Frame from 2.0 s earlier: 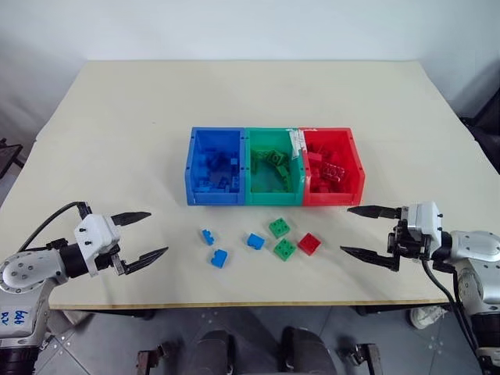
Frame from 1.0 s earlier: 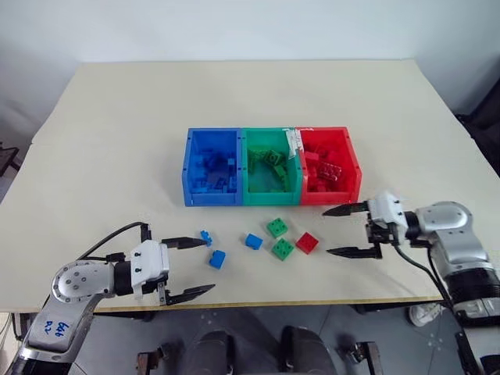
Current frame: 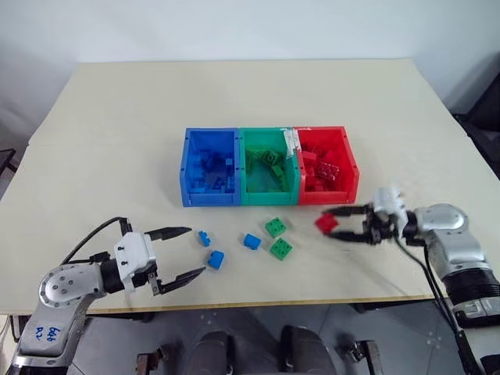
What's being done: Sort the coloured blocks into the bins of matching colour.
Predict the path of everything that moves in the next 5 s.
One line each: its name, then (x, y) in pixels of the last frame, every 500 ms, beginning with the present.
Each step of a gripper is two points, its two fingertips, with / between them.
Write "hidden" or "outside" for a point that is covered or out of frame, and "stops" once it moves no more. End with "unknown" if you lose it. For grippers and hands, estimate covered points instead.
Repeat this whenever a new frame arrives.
red square block: (327, 223) (329, 162) (329, 184) (330, 185) (332, 186) (330, 185) hidden hidden (329, 185) (329, 185) (321, 183)
green square block: (280, 248) (283, 250) (283, 249) (282, 249) (284, 250) (280, 226) (276, 167) (263, 169) (264, 169) (265, 169) (258, 168)
left gripper: (192, 229)/(206, 267) (197, 216)/(212, 253) (202, 217)/(216, 254) (194, 222)/(207, 258) (178, 230)/(193, 267) (180, 224)/(196, 260) (176, 213)/(196, 248) (173, 212)/(195, 246) (193, 213)/(209, 249) (181, 214)/(198, 249) (180, 220)/(198, 255)
right gripper: (323, 212)/(325, 234) (339, 139)/(324, 159) (358, 173)/(345, 205) (333, 221)/(330, 257) (284, 237)/(281, 266) (276, 216)/(269, 234) (280, 158)/(263, 174) (270, 138)/(255, 165) (347, 211)/(342, 245) (309, 218)/(311, 252) (270, 215)/(275, 248)

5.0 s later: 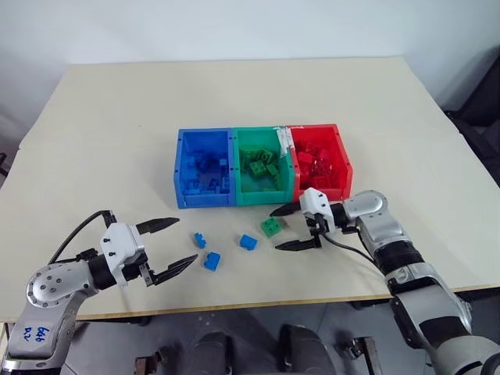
red square block: (321, 183) (321, 183) (321, 183) hidden (324, 183) (333, 184) (336, 185) (333, 184) (333, 184) (327, 184) (334, 185)
green square block: (258, 168) (259, 168) (259, 168) (259, 165) (257, 165) (265, 164) (268, 164) (266, 164) (266, 164) (260, 164) (267, 164)
green square block: (271, 227) (272, 234) (273, 134) (266, 182) (261, 177) (268, 176) (271, 177) (269, 176) (270, 176) (263, 176) (270, 176)
blue square block: (248, 242) (249, 243) (249, 243) (251, 244) (250, 243) (255, 242) (258, 241) (251, 210) (218, 159) (218, 166) (224, 166)
narrow blue block: (200, 240) (201, 240) (201, 241) (202, 241) (202, 240) (209, 238) hidden (209, 237) (209, 237) (204, 239) (210, 236)
left gripper: (180, 220)/(198, 255) (179, 218)/(198, 253) (170, 209)/(192, 241) (164, 213)/(187, 243) (152, 214)/(168, 250) (242, 218)/(239, 257) (259, 234)/(255, 249) (247, 203)/(251, 219) (209, 145)/(223, 163) (161, 172)/(180, 204) (153, 219)/(163, 255)
right gripper: (270, 215)/(275, 248) (271, 226)/(272, 244) (275, 128)/(266, 145) (281, 141)/(271, 177) (324, 209)/(323, 248) (334, 219)/(330, 256) (339, 226)/(334, 265) (336, 209)/(323, 245) (336, 179)/(316, 213) (320, 192)/(312, 231) (312, 210)/(312, 249)

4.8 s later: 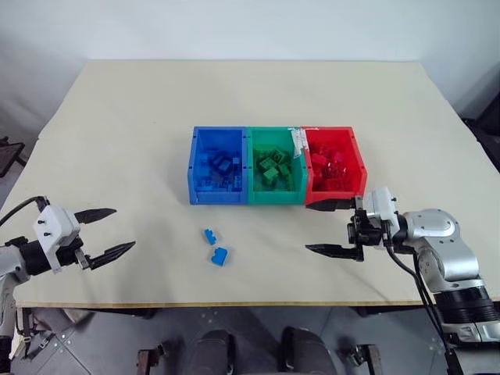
blue square block: (220, 256) (218, 256) (219, 256) (224, 233) (214, 186) (211, 169) (212, 172) stops
narrow blue block: (210, 236) (209, 237) hidden (206, 245) (203, 245) (202, 245) (203, 245) (203, 245) (205, 245) (206, 159) (208, 161)
left gripper: (117, 210)/(136, 242) (208, 232)/(204, 274) (219, 241)/(217, 269) (229, 224)/(231, 244) (213, 167)/(228, 195) (185, 171)/(203, 204) (149, 216)/(162, 252) (196, 224)/(201, 259) (210, 238)/(211, 255) (198, 155)/(214, 167) (180, 166)/(198, 188)
right gripper: (305, 206)/(305, 246) (321, 215)/(322, 254) (324, 222)/(323, 262) (325, 220)/(320, 258) (327, 190)/(314, 226) (317, 189)/(307, 226) (298, 208)/(299, 247) (315, 219)/(314, 257) (320, 222)/(316, 259) (328, 201)/(315, 234) (326, 198)/(313, 231)

